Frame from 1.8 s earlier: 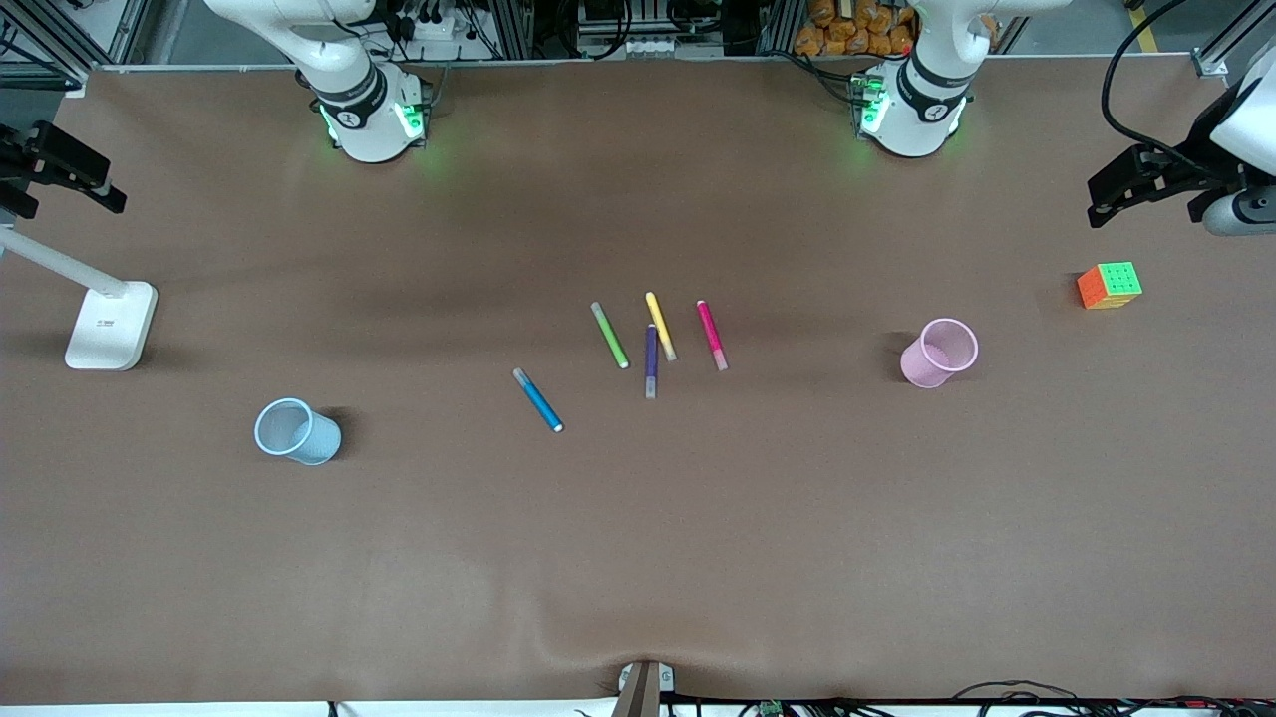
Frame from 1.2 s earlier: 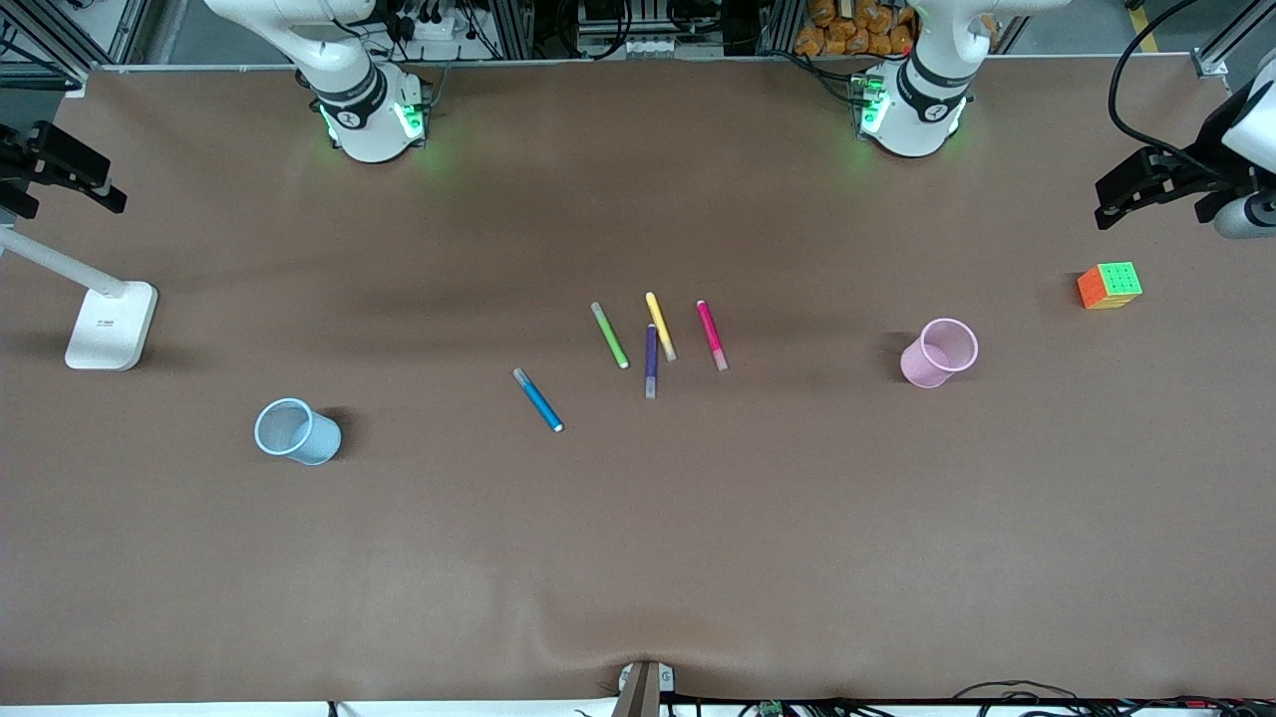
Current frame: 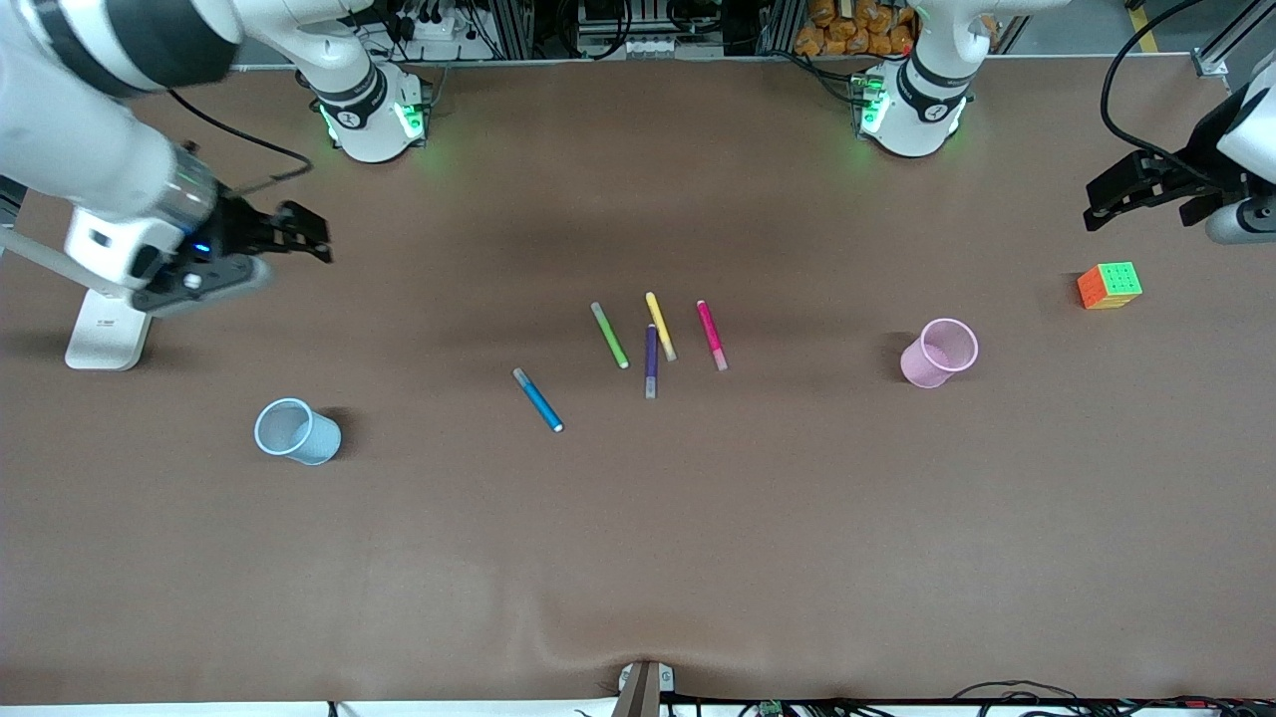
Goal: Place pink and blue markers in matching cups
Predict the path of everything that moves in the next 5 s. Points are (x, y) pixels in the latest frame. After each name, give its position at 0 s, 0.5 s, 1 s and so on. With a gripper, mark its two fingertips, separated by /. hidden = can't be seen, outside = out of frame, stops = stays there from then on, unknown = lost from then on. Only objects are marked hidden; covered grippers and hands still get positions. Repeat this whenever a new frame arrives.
robot's left gripper: (1095, 231)/(1184, 224) (1056, 236)/(1140, 227) (1006, 264)/(1084, 255) (928, 309)/(995, 297) (863, 330)/(924, 318) (814, 343)/(868, 328) (770, 358)/(819, 337) (741, 365)/(787, 342) (733, 376)/(778, 351) (715, 393)/(759, 366) (701, 369)/(748, 350)
robot's right gripper: (256, 277)/(324, 255) (319, 314)/(384, 288) (377, 340)/(439, 312) (433, 363)/(491, 334) (485, 377)/(539, 352) (510, 403)/(560, 379) (514, 409)/(562, 385) (520, 412)/(566, 390) (527, 412)/(573, 389) (528, 413)/(574, 390) (538, 414)/(566, 401)

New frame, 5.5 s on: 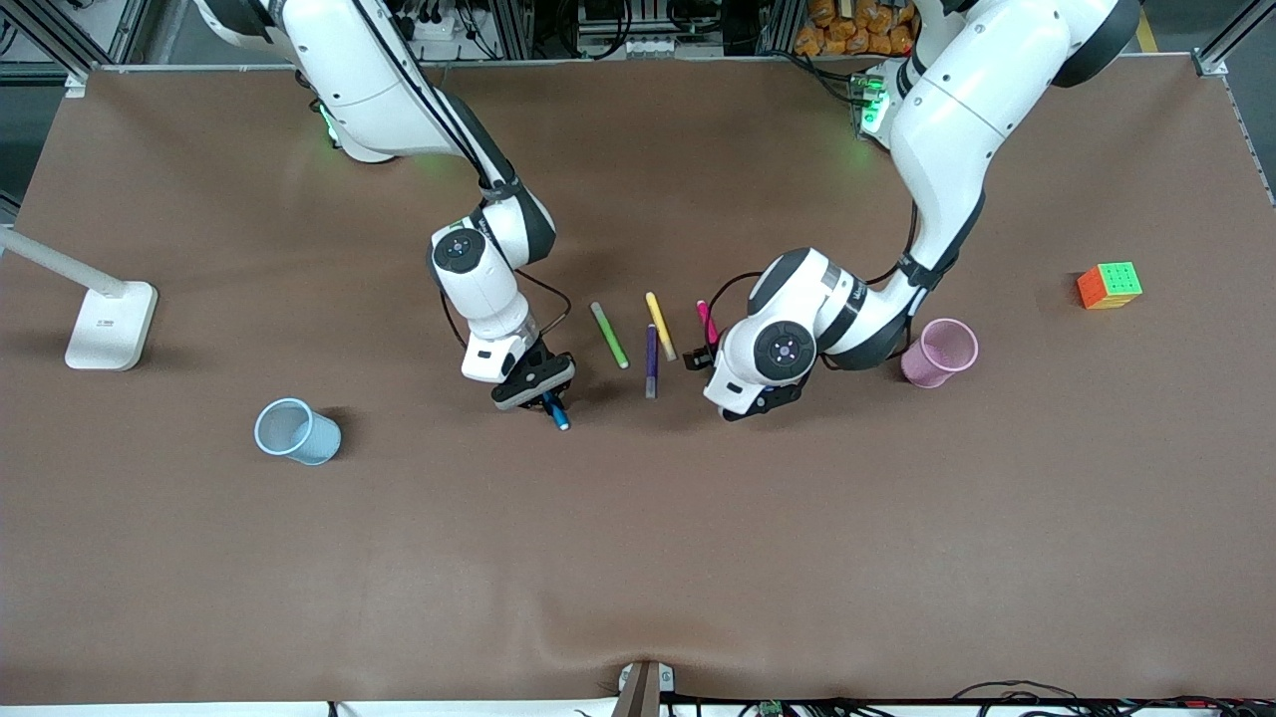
blue marker: (546, 398) (547, 396) (527, 389) (468, 383) (385, 375) (335, 379) (303, 386) (288, 395) (274, 403) (270, 412) (282, 420)
pink marker: (712, 335) (712, 335) (712, 335) (712, 336) (712, 349) (728, 358) (750, 365) (779, 371) (808, 377) (842, 381) (886, 382)
robot's left gripper: (700, 359)/(746, 343) (697, 352)/(738, 337) (710, 347)/(719, 343) (710, 347)/(718, 344) (711, 363)/(720, 358) (728, 371)/(738, 366) (753, 380)/(763, 375) (780, 378)/(790, 373) (811, 385)/(822, 378) (846, 393)/(857, 386) (892, 400)/(901, 393)
robot's right gripper: (549, 412)/(558, 408) (552, 413)/(560, 408) (531, 401)/(539, 395) (470, 392)/(478, 385) (387, 383)/(395, 375) (328, 380)/(336, 372) (283, 391)/(290, 383) (252, 416)/(259, 407) (272, 426)/(279, 418) (268, 434)/(285, 413) (241, 434)/(273, 398)

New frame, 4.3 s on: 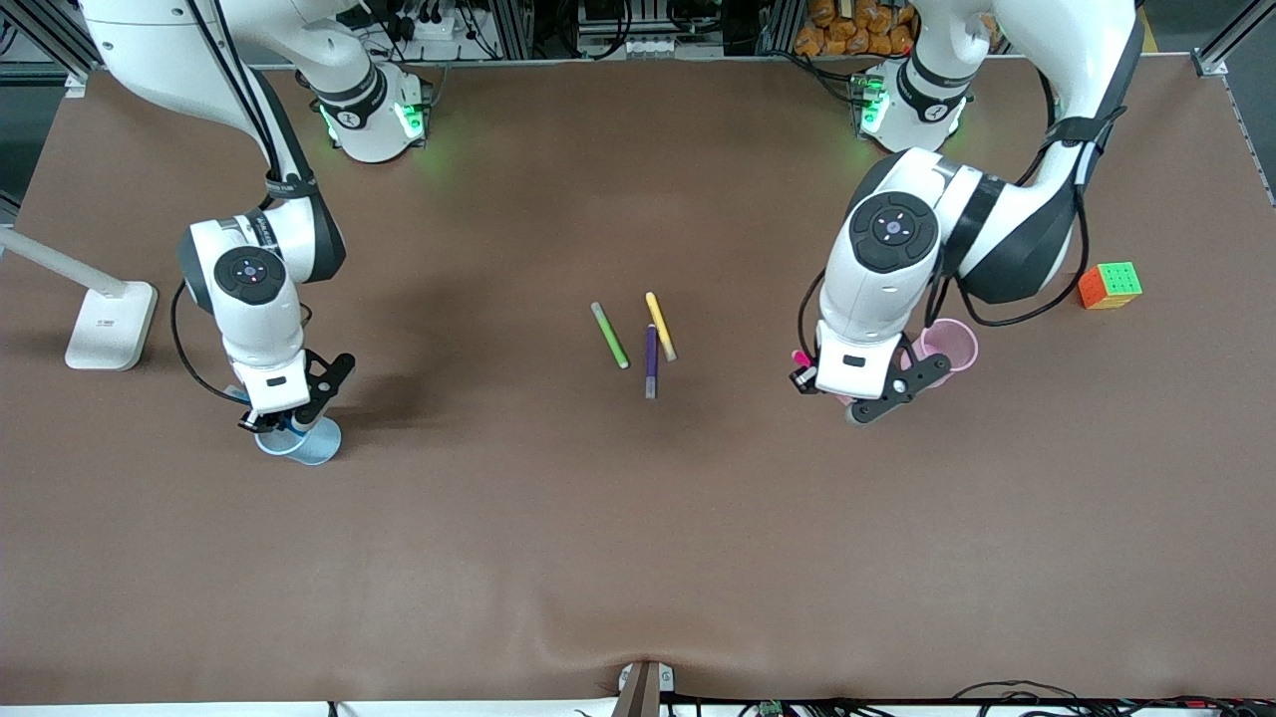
blue marker: (265, 408) (277, 417) (289, 426) stops
pink marker: (825, 380) (870, 381) (914, 382) (937, 374) (939, 368) hidden hidden hidden hidden hidden (945, 356)
robot's left gripper: (827, 390)/(838, 383) (878, 397)/(888, 389) (913, 399)/(922, 391) (945, 384)/(952, 375) (964, 370)/(970, 361) (980, 363)/(985, 353) (976, 356)/(982, 347) (974, 360)/(985, 339) (973, 384)/(1002, 332) (982, 387)/(1022, 338) (980, 367)/(1032, 325)
robot's right gripper: (274, 428)/(281, 418) (254, 441)/(284, 404) (212, 403)/(253, 370) (183, 359)/(236, 333) (127, 302)/(209, 286) (98, 242)/(173, 232) (58, 207)/(134, 201) (44, 209)/(120, 206) (12, 208)/(85, 211) (13, 197)/(92, 198) (17, 193)/(102, 194)

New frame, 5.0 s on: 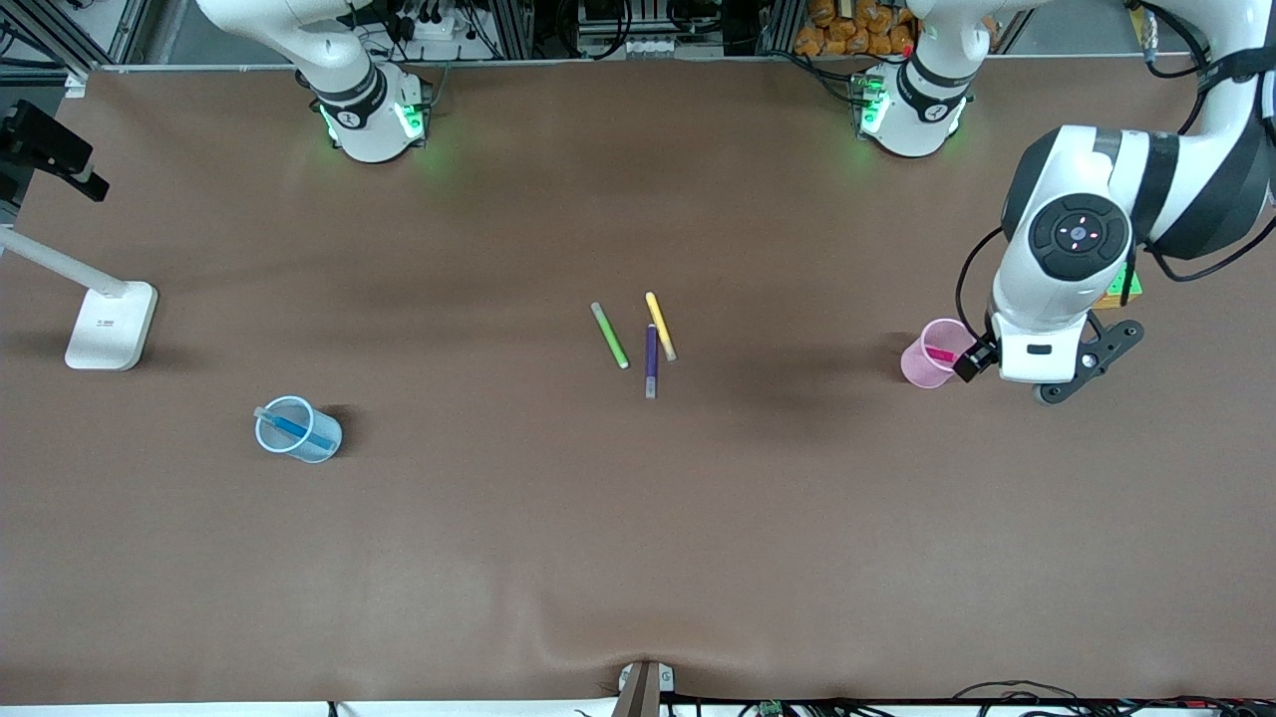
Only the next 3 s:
robot's left gripper: (979, 369)/(1031, 326) (986, 326)/(1055, 298) (1033, 308)/(1114, 293) (1074, 308)/(1161, 297) (1134, 304)/(1227, 292) (1195, 282)/outside (1156, 242)/(1243, 241)

